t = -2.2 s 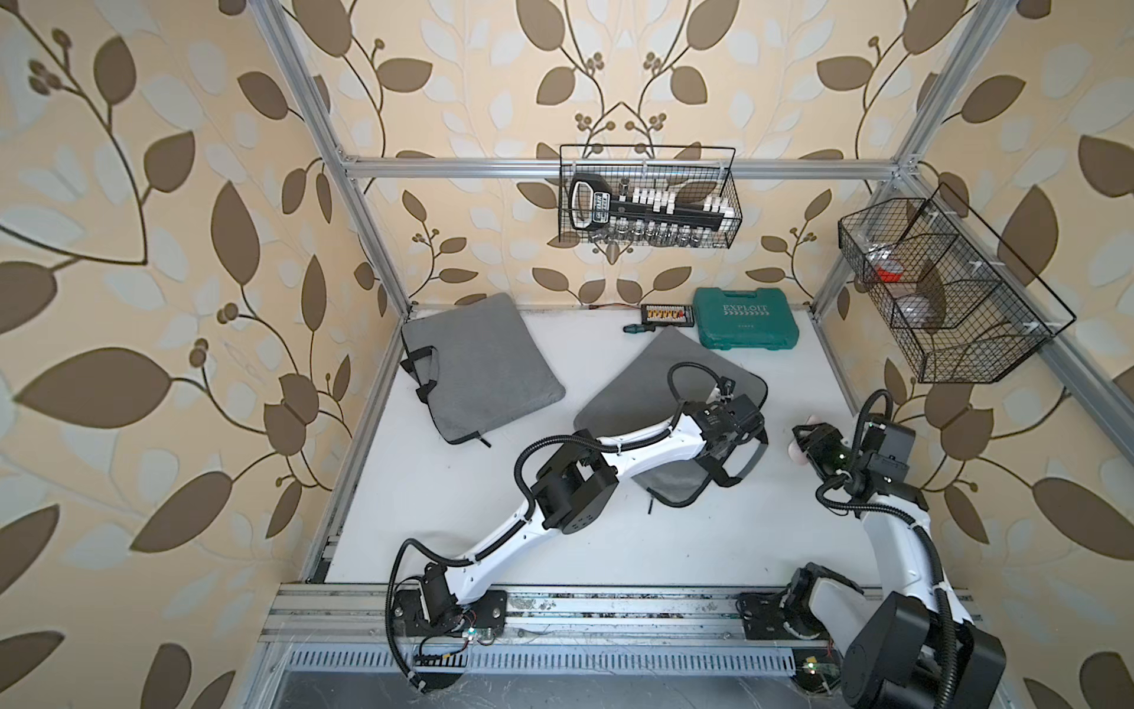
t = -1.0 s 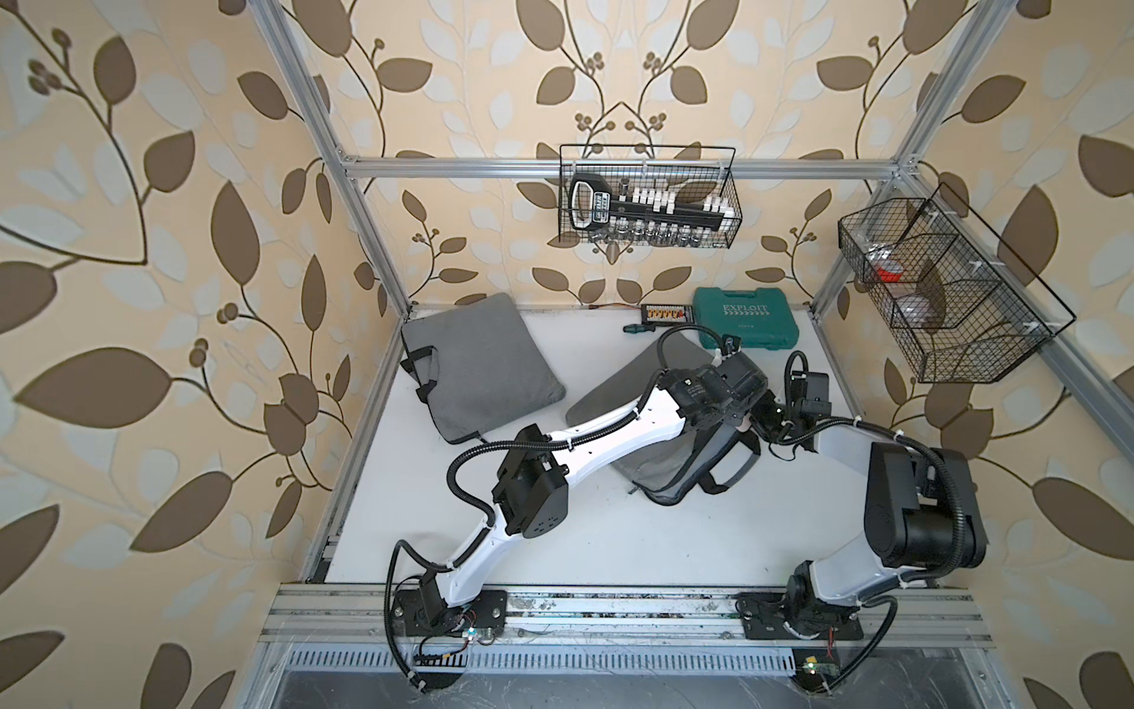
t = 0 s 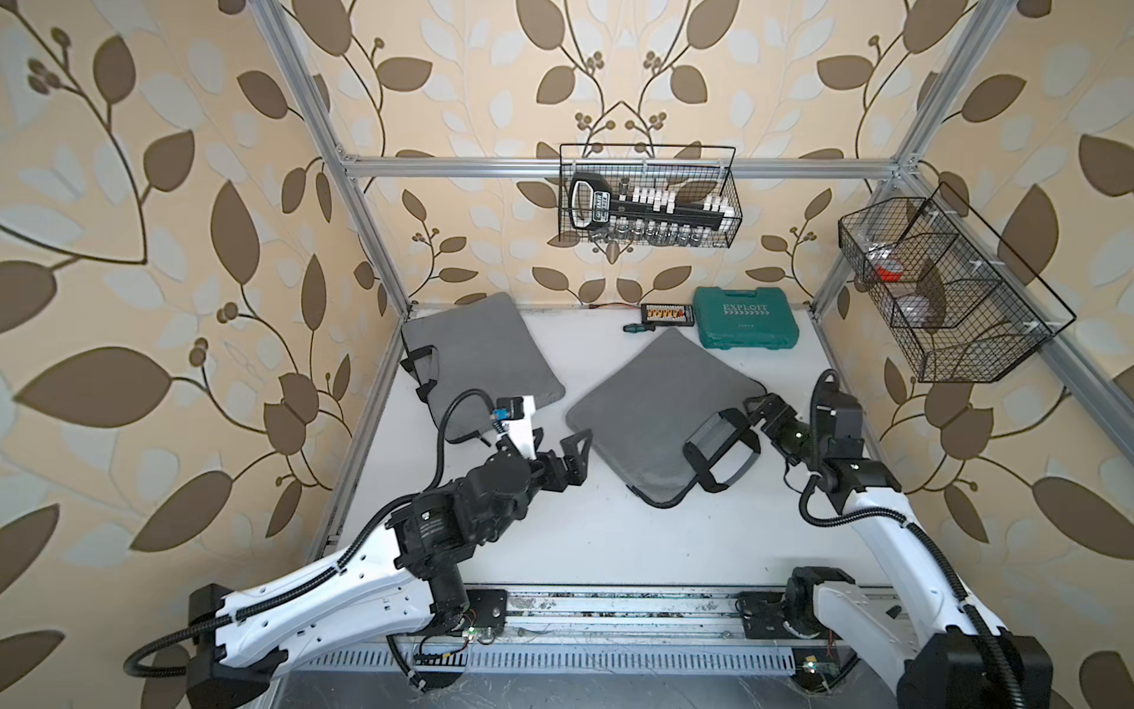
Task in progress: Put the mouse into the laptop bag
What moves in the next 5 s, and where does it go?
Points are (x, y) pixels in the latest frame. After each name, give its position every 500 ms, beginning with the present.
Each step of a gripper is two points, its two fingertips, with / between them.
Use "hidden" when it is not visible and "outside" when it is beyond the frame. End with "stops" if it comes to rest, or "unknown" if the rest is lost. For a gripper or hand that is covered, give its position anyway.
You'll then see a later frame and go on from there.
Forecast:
grey laptop bag: (668, 415) (668, 415) (668, 415) (668, 415) (668, 415) (673, 415) (661, 406) (654, 400) (654, 399) (649, 402) (647, 411)
robot's left gripper: (547, 432)/(593, 434) (514, 442)/(554, 427) (561, 455)/(588, 441) (588, 455)/(615, 440) (595, 456)/(622, 441) (620, 450)/(624, 448) (616, 470)/(620, 468) (622, 469)/(626, 466) (622, 470)/(625, 468) (617, 466)/(620, 464) (588, 454)/(592, 452)
robot's right gripper: (747, 402)/(772, 430) (635, 472)/(673, 478) (638, 502)/(663, 505) (662, 486)/(682, 492) (698, 468)/(722, 480) (648, 497)/(675, 505) (645, 509)/(672, 516) (663, 499)/(688, 506) (665, 509)/(681, 511) (669, 510)/(671, 510) (652, 527)/(654, 527)

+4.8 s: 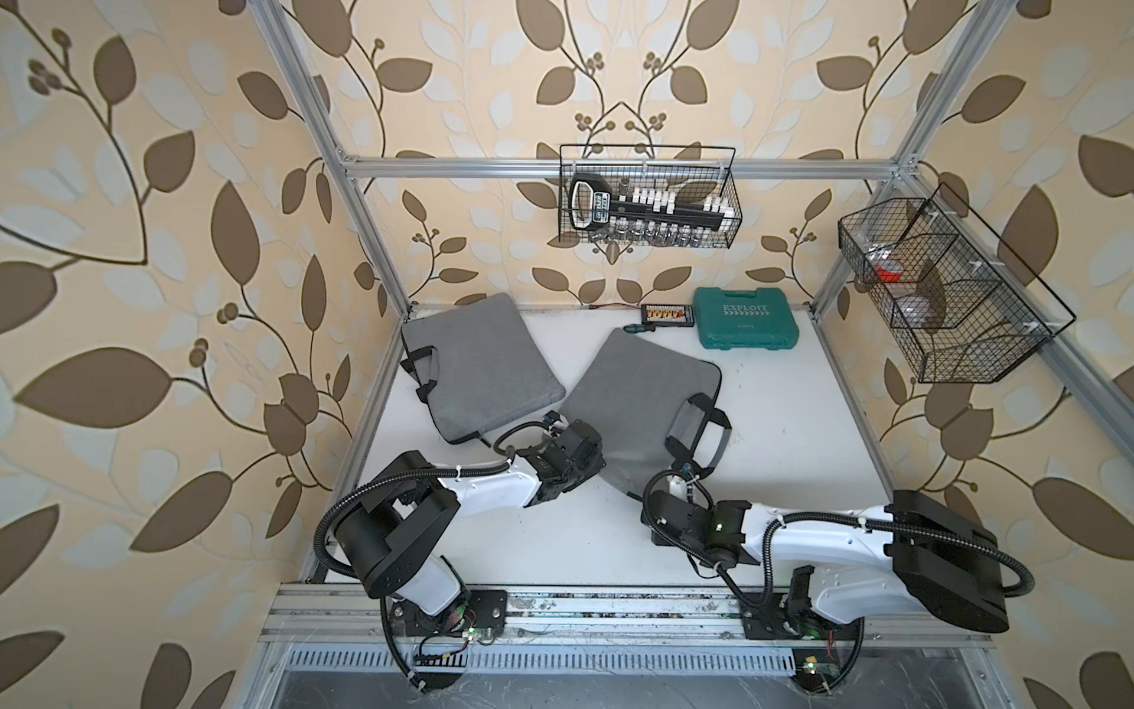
grey laptop bag: (641, 408) (656, 417) (652, 422) (645, 428) (639, 430) (634, 427) (629, 429) (624, 438) (633, 429) stops
robot's left gripper: (590, 458)/(593, 455) (581, 443)/(596, 436) (553, 479)/(584, 458) (571, 492)/(599, 472) (570, 505)/(592, 484) (577, 491)/(579, 489) (569, 480)/(570, 478) (549, 485)/(551, 483) (562, 475)/(564, 474) stops
robot's right gripper: (664, 520)/(665, 520) (633, 525)/(635, 525) (623, 511)/(624, 511) (596, 526)/(597, 526) (593, 529)/(594, 528) (596, 526)/(597, 525) (623, 493)/(624, 493) (701, 484)/(702, 485) (611, 530)/(628, 523) (585, 535)/(605, 525) (570, 531)/(591, 519)

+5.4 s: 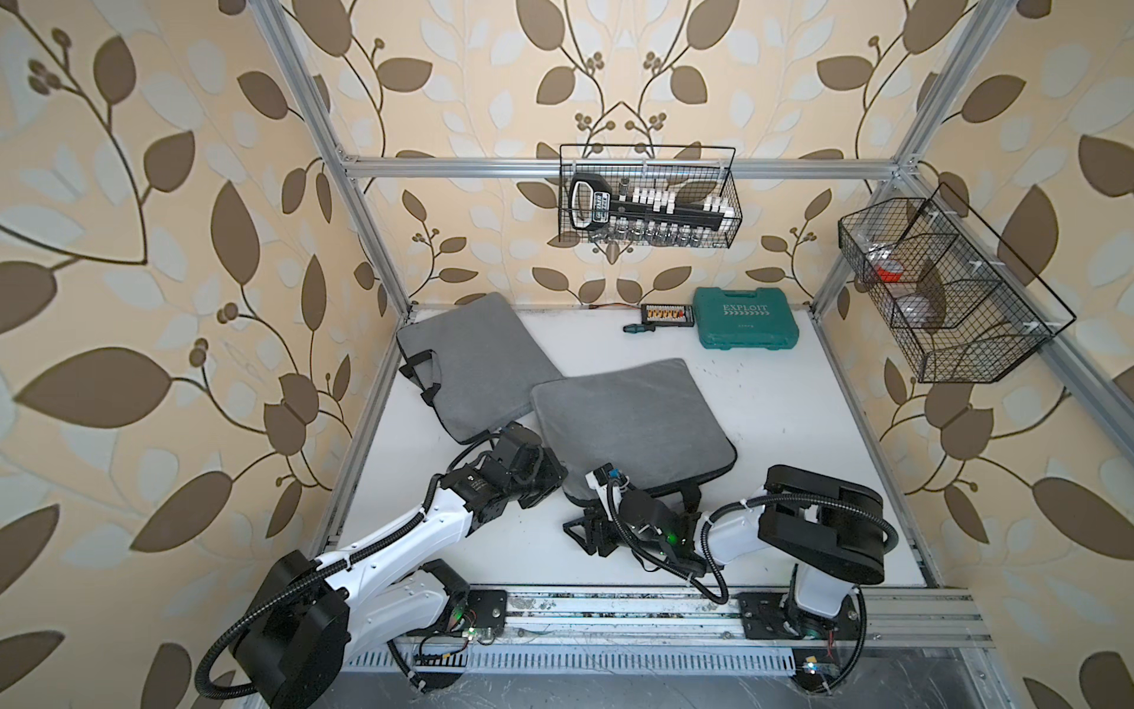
robot's left gripper: (562, 471)/(564, 470) (562, 470)/(564, 469) (560, 468)/(562, 467) (545, 464)/(547, 462) (529, 484)/(558, 455) (529, 501)/(557, 471) (529, 498)/(557, 468) (530, 496)/(557, 466) (555, 507)/(582, 487) (585, 508)/(614, 490) (607, 495)/(618, 489)
robot's right gripper: (565, 528)/(584, 515) (579, 520)/(580, 519) (617, 504)/(618, 504) (647, 512)/(649, 512) (637, 515)/(663, 513) (653, 507)/(680, 508) (658, 495)/(675, 496) (666, 490)/(668, 490) (665, 466)/(666, 466) stops

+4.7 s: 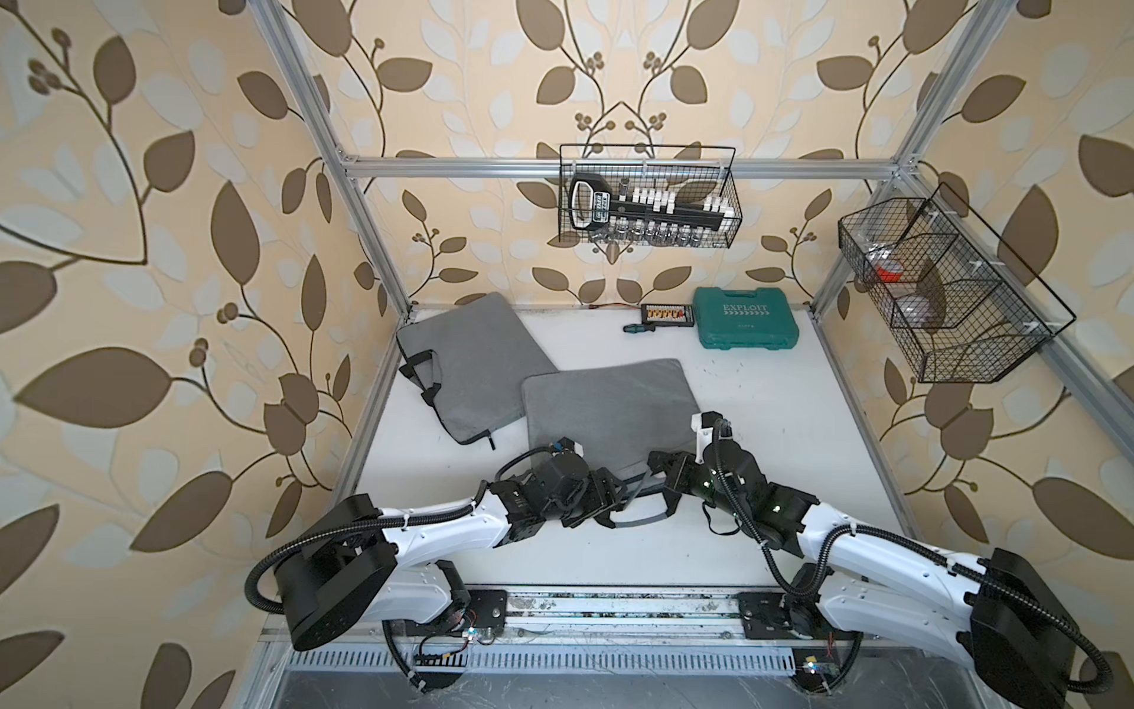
robot's left gripper: (598, 503)/(625, 487) (612, 490)/(615, 488) (614, 482)/(615, 480) (604, 484)/(622, 469) (592, 491)/(615, 473) (592, 489)/(619, 469) (545, 464)/(578, 436) (525, 499)/(557, 470) (558, 492)/(562, 488) (561, 482)/(564, 479) (561, 481)/(564, 479)
robot's right gripper: (658, 458)/(659, 459) (662, 463)/(663, 464) (653, 492)/(676, 497) (637, 478)/(639, 479) (633, 458)/(634, 458) (652, 446)/(664, 450) (604, 536)/(619, 529) (579, 523)/(594, 517) (581, 515)/(597, 509) (583, 514)/(603, 507) (577, 508)/(595, 501)

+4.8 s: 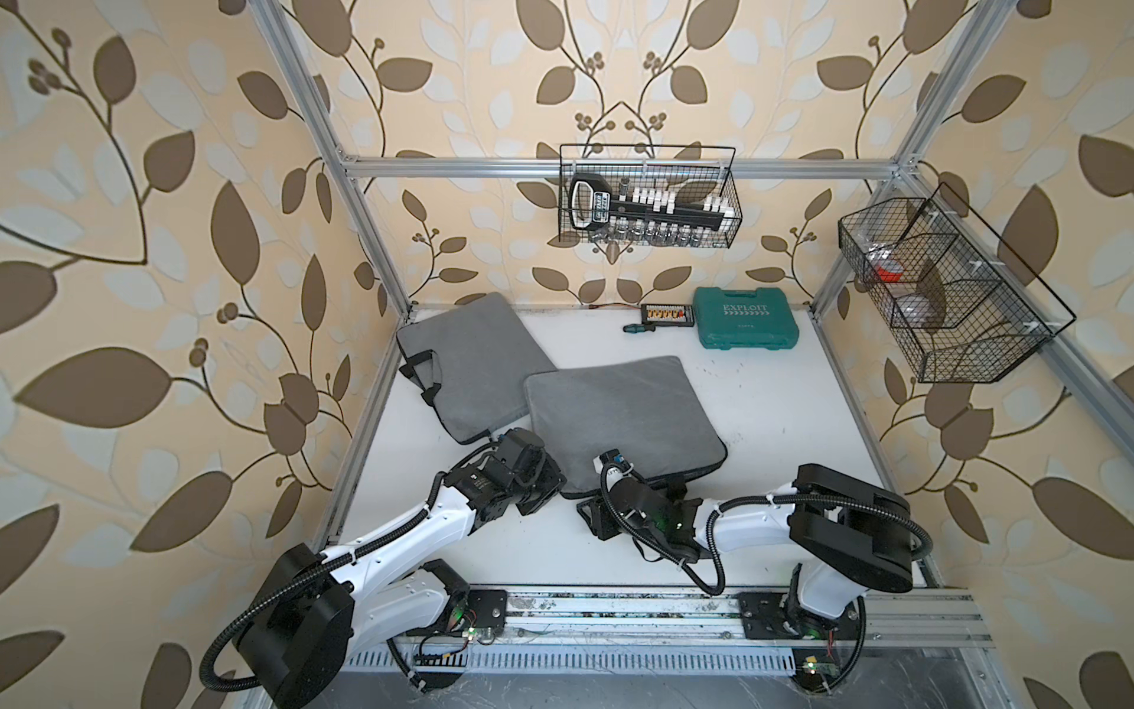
grey laptop bag: (624, 424) (624, 423) (624, 422) (624, 422) (624, 422) (630, 417) (638, 411) (645, 405) (638, 410) (636, 417) (646, 411)
robot's left gripper: (561, 481)/(564, 479) (561, 480)/(564, 477) (560, 477)/(563, 474) (560, 477)/(563, 474) (560, 476)/(563, 473) (542, 473)/(545, 470) (541, 471)/(544, 468) (548, 418)/(577, 390) (547, 479)/(581, 453) (605, 467)/(606, 466) (610, 455)/(612, 454)
robot's right gripper: (578, 507)/(596, 501) (577, 506)/(590, 501) (575, 503)/(589, 497) (573, 501)/(585, 494) (585, 494)/(586, 494) (663, 483)/(664, 484) (699, 477)/(700, 478) (690, 494)/(691, 494) (624, 498)/(626, 498) (608, 509)/(609, 508) (635, 518)/(636, 518)

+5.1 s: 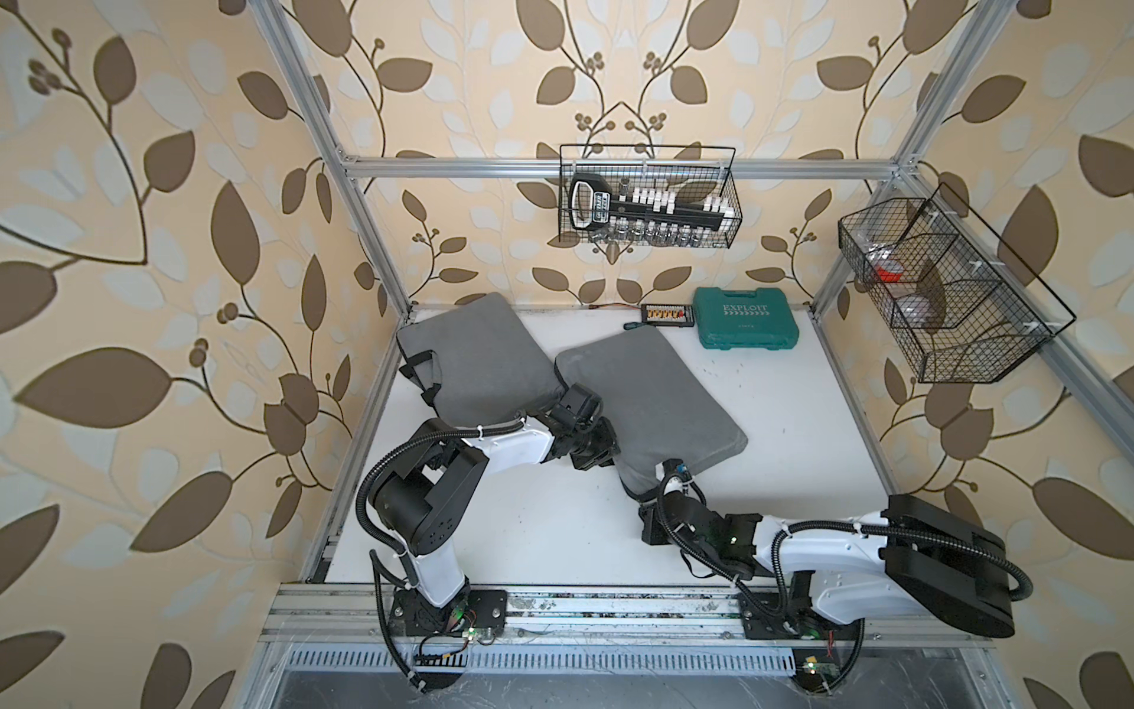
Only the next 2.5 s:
robot's left gripper: (615, 451)/(617, 449) (605, 486)/(634, 468) (623, 480)/(625, 478) (599, 484)/(624, 468) (478, 407)/(526, 396) (440, 425)/(483, 416)
robot's right gripper: (640, 512)/(641, 512) (634, 509)/(635, 509) (640, 499)/(641, 499) (645, 495)/(663, 498) (698, 413)/(742, 427) (754, 405)/(800, 416)

